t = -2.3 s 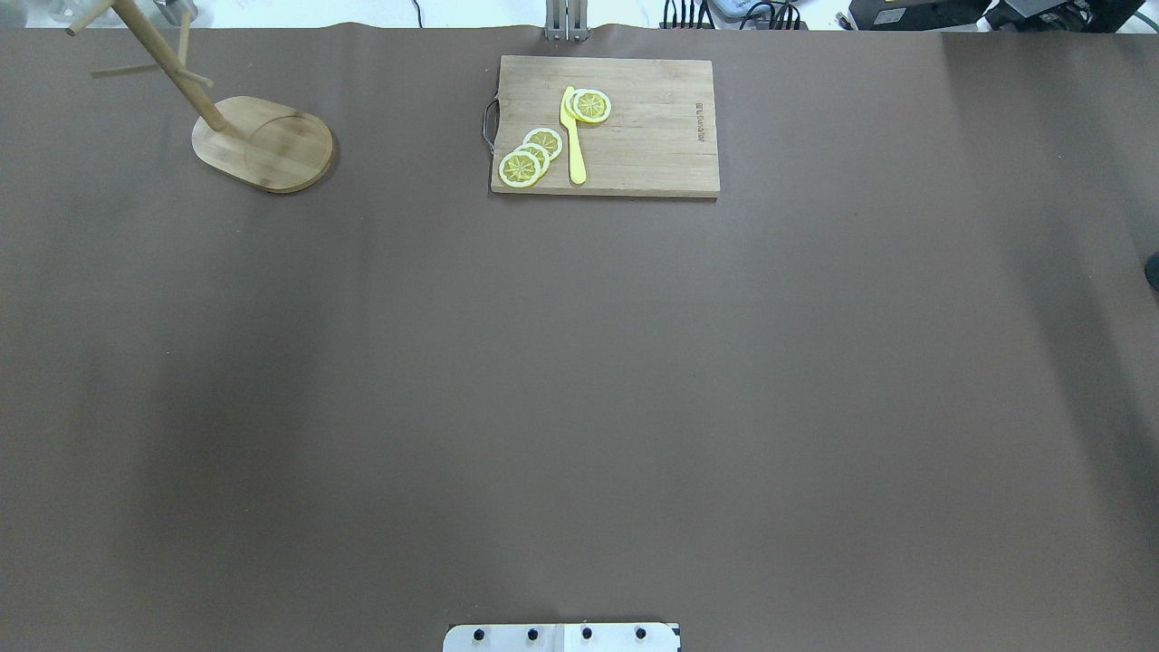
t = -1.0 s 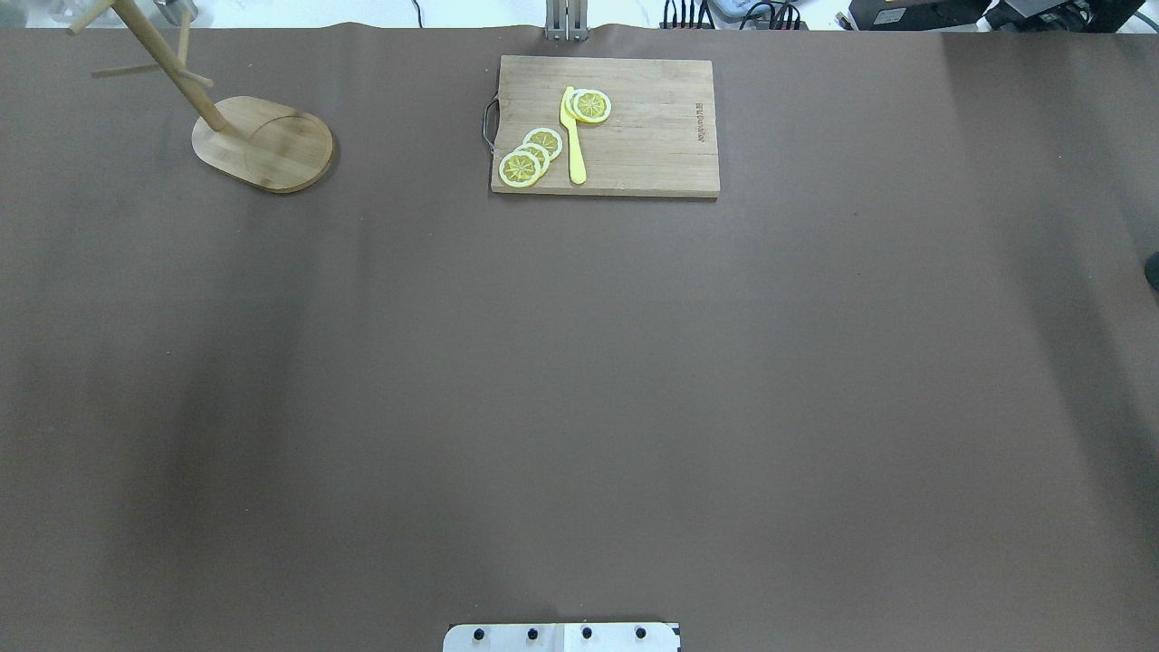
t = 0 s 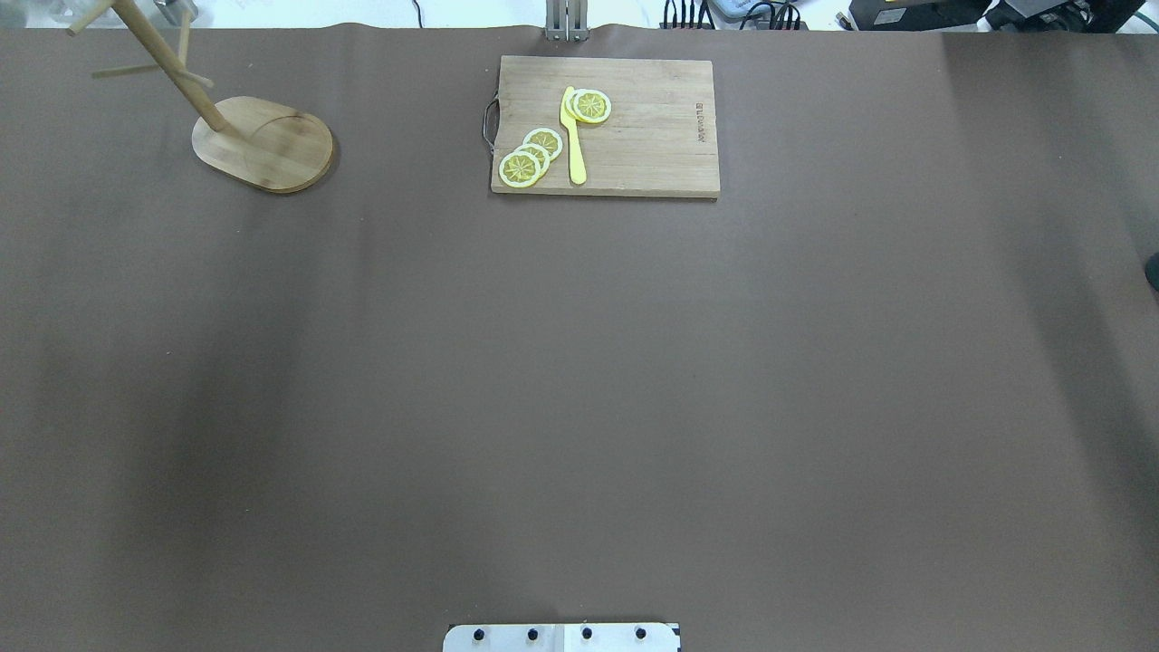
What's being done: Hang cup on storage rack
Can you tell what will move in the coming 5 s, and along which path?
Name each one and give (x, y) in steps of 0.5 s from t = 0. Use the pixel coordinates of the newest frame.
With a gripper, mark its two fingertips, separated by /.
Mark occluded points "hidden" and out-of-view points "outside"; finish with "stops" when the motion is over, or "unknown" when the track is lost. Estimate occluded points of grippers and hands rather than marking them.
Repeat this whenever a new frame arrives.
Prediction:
dark blue mug: (1157, 272) (1157, 272) (1157, 272) (1157, 272) (1157, 272) (1157, 272) (1156, 245) (1143, 191) (1051, 126) (885, 148) (731, 202)
robot's right gripper: outside outside outside outside outside outside outside outside (1102, 114)/(1105, 115) (931, 151)/(934, 153) (756, 213)/(759, 214)

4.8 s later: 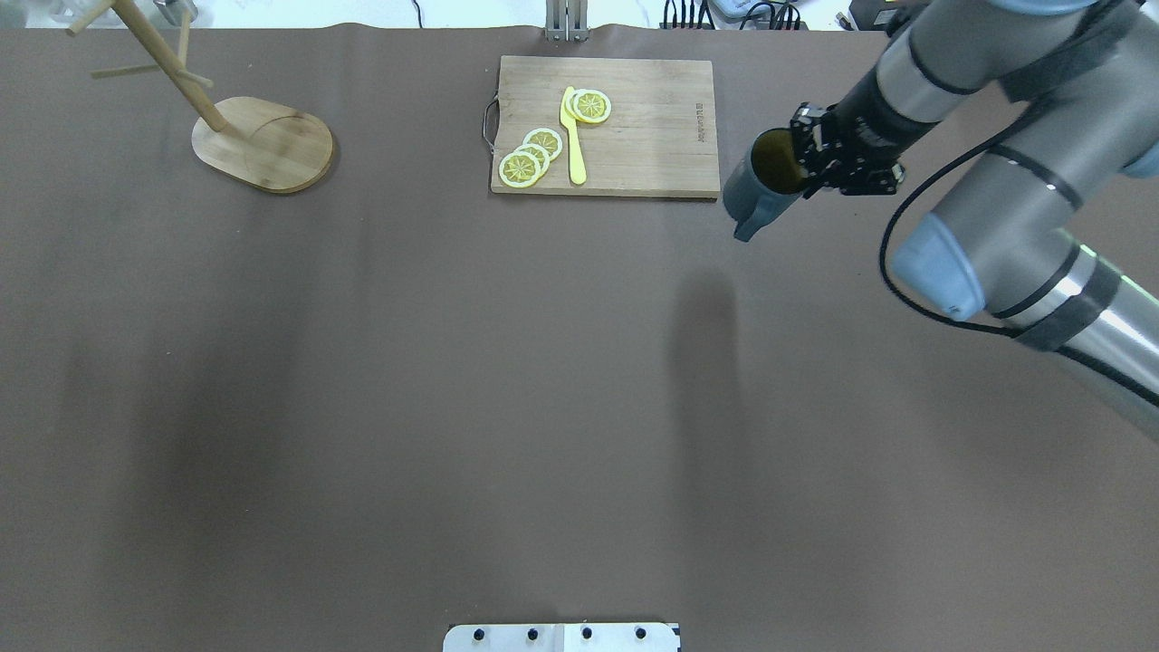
dark blue mug: (766, 179) (662, 248) (587, 292) (558, 302) (556, 305) (558, 314) stops
robot's left gripper: outside outside outside outside outside outside outside outside (78, 106)/(131, 133) (299, 168)/(354, 207) (423, 261)/(480, 302)
robot's right gripper: (810, 188)/(812, 190) (683, 257)/(686, 259) (616, 306)/(619, 308) (586, 314)/(588, 317) (585, 320)/(587, 323) (577, 327)/(580, 332) (561, 266)/(599, 317) (660, 205)/(710, 260) (756, 182)/(815, 227) (818, 188)/(881, 223) (835, 181)/(899, 212)

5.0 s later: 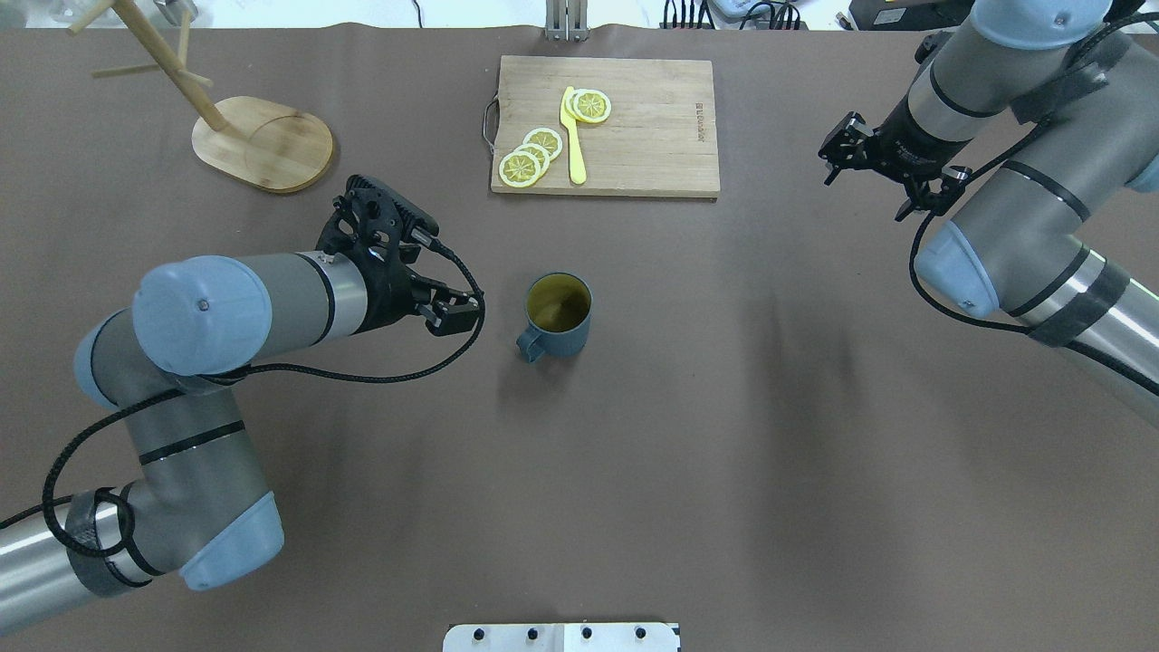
dark blue mug: (558, 315) (558, 315) (558, 315) (558, 315) (558, 315) (558, 314) (558, 306) (545, 240) (464, 106) (393, 39) (359, 4)
robot's left gripper: (421, 257)/(477, 299) (463, 325)/(517, 365) (488, 352)/(540, 391) (514, 350)/(566, 388) (522, 343)/(562, 373) (518, 327)/(552, 352) (531, 331)/(543, 339) (527, 273)/(540, 279) (445, 147)/(459, 148) (378, 75)/(390, 68) outside
robot's right gripper: (834, 181)/(898, 213) (847, 166)/(913, 197) (847, 164)/(912, 195) (844, 161)/(909, 192) (839, 158)/(905, 189) (838, 158)/(903, 188) (834, 157)/(900, 188) (828, 154)/(893, 185) (818, 146)/(884, 178) (813, 143)/(879, 176) (803, 140)/(869, 173)

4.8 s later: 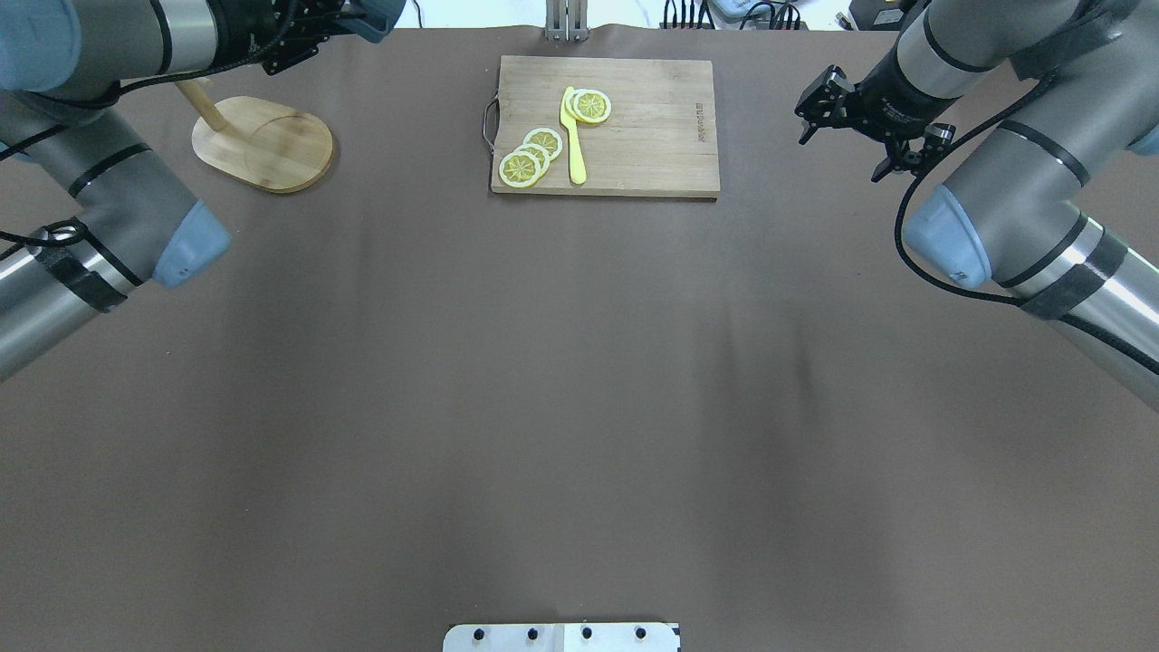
dark blue mug: (359, 4) hidden hidden hidden hidden hidden hidden hidden (195, 0) stops
robot's left gripper: (353, 24)/(361, 11) outside outside outside outside outside outside outside outside (200, 6)/outside (191, 13)/outside

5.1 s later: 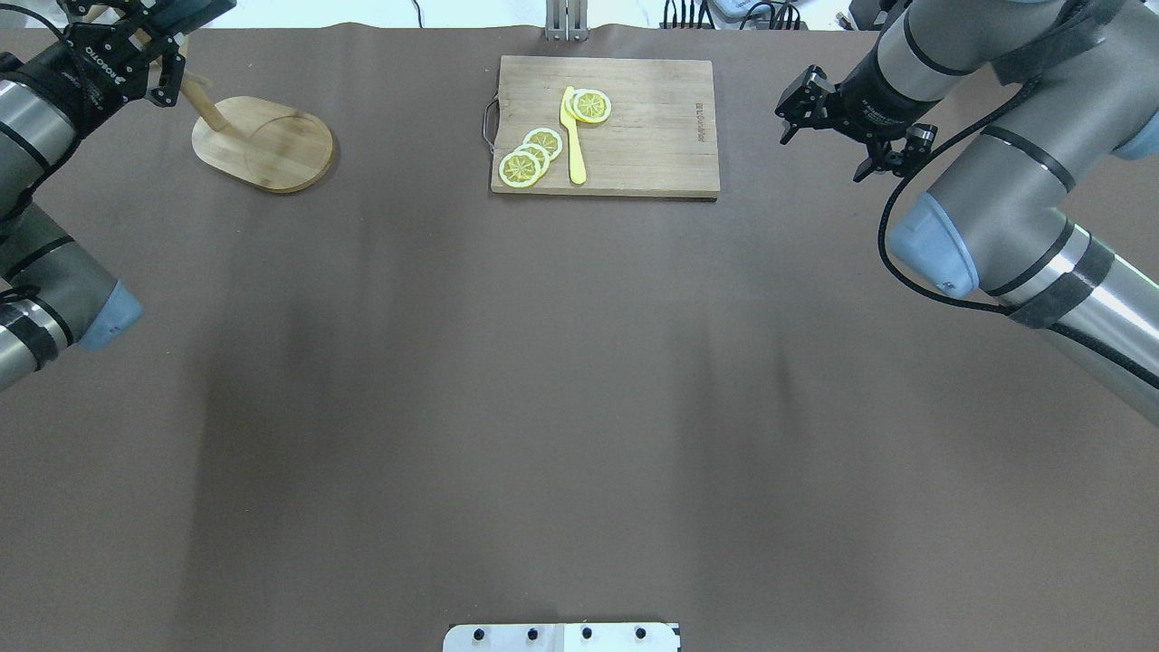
robot's left gripper: (190, 14)/outside (193, 21)/outside (203, 49)/outside (162, 27)/outside outside outside outside outside outside outside outside
robot's right gripper: (788, 142)/(855, 174) (788, 142)/(855, 174) (786, 140)/(853, 173) (781, 138)/(848, 170) (784, 145)/(851, 177) (830, 147)/(900, 173) (923, 151)/(996, 168) (1021, 169)/(1098, 176) (1138, 191)/outside outside outside

